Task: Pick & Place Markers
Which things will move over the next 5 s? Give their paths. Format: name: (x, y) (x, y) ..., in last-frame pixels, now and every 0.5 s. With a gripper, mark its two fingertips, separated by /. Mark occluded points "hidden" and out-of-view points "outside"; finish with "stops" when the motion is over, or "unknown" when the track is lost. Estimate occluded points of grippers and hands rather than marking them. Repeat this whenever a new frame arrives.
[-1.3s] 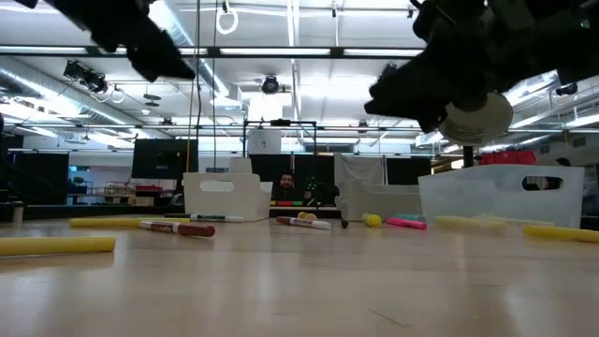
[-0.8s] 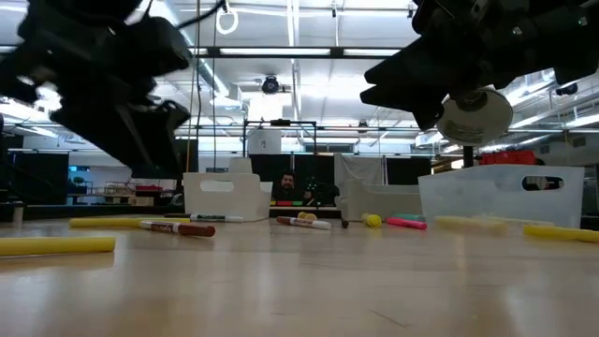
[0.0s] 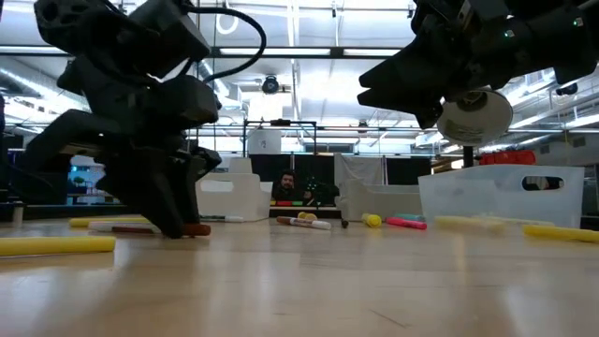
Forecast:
brown-capped marker: (150, 228) (180, 210) (210, 192) (234, 177) hidden hidden hidden hidden hidden hidden hidden
yellow plastic knife: (567, 234) (567, 234) (567, 234) (567, 234) (567, 234) (567, 234) (566, 234) (563, 235) (560, 235) (536, 206) (506, 170)
robot's left gripper: (198, 238)/(185, 241) (276, 132)/(275, 131) (262, 110)/(263, 109) (250, 171)/(253, 171) (245, 190)/(249, 190) (252, 164)/(261, 161) (286, 127)/(290, 120) (290, 121)/(294, 113) stops
robot's right gripper: (361, 85)/(359, 101) (360, 85)/(359, 101) (358, 89)/(358, 103) (357, 89)/(358, 104) (357, 89)/(357, 104) (373, 89)/(368, 109) (578, 170)/(562, 172) outside outside (564, 151)/(564, 152) (518, 128)/(519, 128)

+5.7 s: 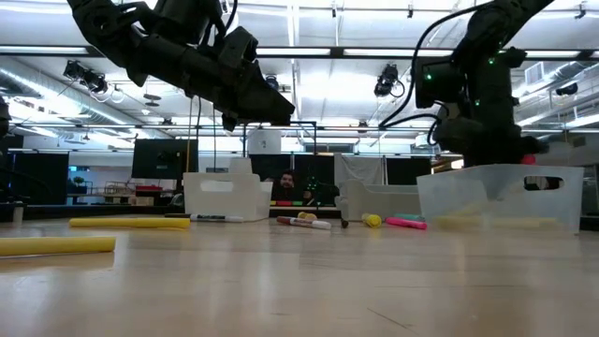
yellow plastic knife: (473, 214) (501, 224) stops
green marker: hidden hidden hidden hidden hidden hidden hidden (592, 243) (354, 155) (369, 164) (383, 173)
robot's right gripper: (493, 199)/(497, 199) (480, 187)/(489, 189) (450, 60)/(450, 73) outside outside outside outside outside (358, 163)/(356, 160) (363, 105)/(363, 103) (384, 162)/(383, 160)

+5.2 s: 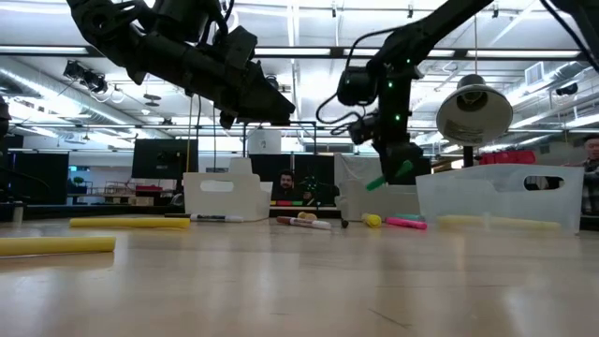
yellow plastic knife: (49, 246) (49, 246) (49, 246) (49, 246) (49, 246) (49, 246) (49, 246) (49, 246) (49, 246) (62, 242) (164, 203)
robot's left gripper: (290, 116)/(295, 109) (290, 116)/(295, 109) (290, 116)/(295, 109) (290, 116)/(295, 109) (287, 96)/(291, 89) outside (228, 2)/outside (123, 113)/(34, 89) (15, 257)/outside (54, 270)/(30, 282) (169, 230)/(167, 232)
robot's right gripper: (389, 179)/(388, 177) (387, 189)/(386, 188) (382, 190)/(380, 188) (379, 186)/(378, 182) (347, 107)/(348, 107) (336, 71)/(336, 71) (362, 64)/(361, 68) (354, 70)/(353, 76) stops

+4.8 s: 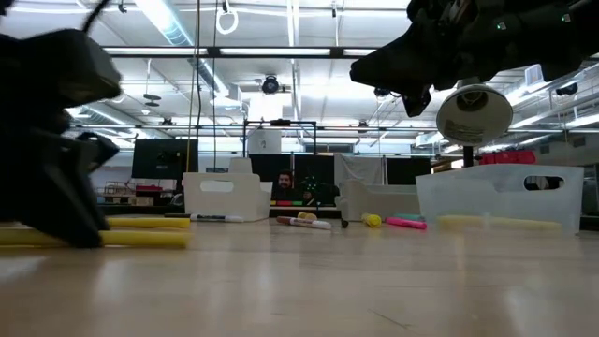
yellow plastic knife: (92, 238) (273, 151) (293, 68) (300, 34) (301, 36) (314, 161) (312, 230) (312, 230) (328, 168) (344, 105) (348, 68)
robot's left gripper: (105, 263)/(101, 266) (286, 150)/(286, 150) (319, 39)/(318, 36) (318, 17)/(317, 12) (318, 17)/(317, 12) (319, 40)/(318, 30) (291, 141)/(290, 140) (270, 242)/(263, 247) (269, 241)/(268, 241) (305, 143)/(306, 143) (322, 74)/(322, 71)
robot's right gripper: (353, 71)/(352, 77) (365, 117)/(365, 121) (387, 58)/(385, 82) outside/(340, 27) outside/(332, 3) (331, 0)/(331, 1) (340, 68)/(340, 72) (343, 63)/(344, 70) (367, 116)/(368, 122) (386, 147)/(391, 164) (360, 20)/(358, 48)

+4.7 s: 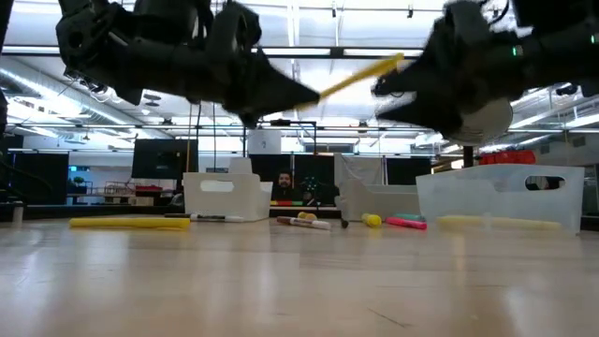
yellow plastic knife: (350, 81) (347, 59) (375, 80) (410, 118) (446, 158) (481, 198) (494, 224) stops
robot's left gripper: (318, 100)/(319, 98) (322, 74)/(322, 71) (320, 91)/(321, 81) (317, 109)/(318, 98) (315, 116)/(316, 106) (315, 115)/(317, 105) (315, 114)/(316, 103) (279, 18)/(273, 4) outside outside outside
robot's right gripper: (372, 94)/(376, 118) (357, 17)/(355, 37) (369, 60)/(370, 65) (456, 94)/(458, 95) (478, 152)/(480, 153) (478, 180)/(482, 182) (445, 151)/(454, 156) (393, 20)/(392, 30) (372, 69)/(371, 74) (368, 105)/(367, 109) (368, 106)/(367, 110)

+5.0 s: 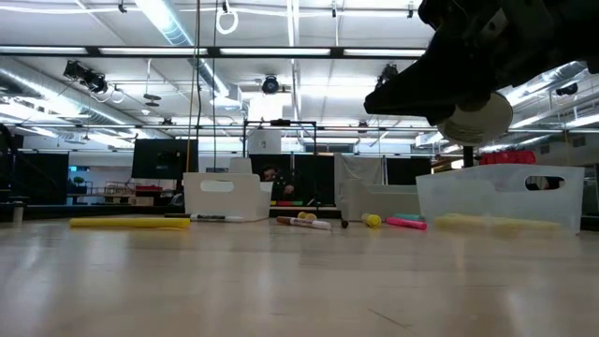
pink-capped marker: hidden (56, 231) (212, 175) (264, 130) (244, 163) hidden hidden hidden hidden hidden hidden
robot's left gripper: outside outside (226, 174)/(226, 176) (271, 126)/(273, 125) (254, 171)/(257, 171) (245, 197)/(248, 197) (231, 176)/(240, 177) (240, 89)/(241, 84) (160, 174)/(146, 171) (150, 180)/(141, 181) (159, 188)/(163, 191)
robot's right gripper: (368, 106)/(367, 110) (368, 106)/(367, 110) (369, 108)/(368, 112) (368, 106)/(368, 111) (364, 105)/(365, 110) (364, 104)/(365, 110) (363, 104)/(364, 110) (358, 106)/(359, 112) (358, 106)/(358, 111) (345, 108)/(346, 113) (342, 103)/(344, 108)

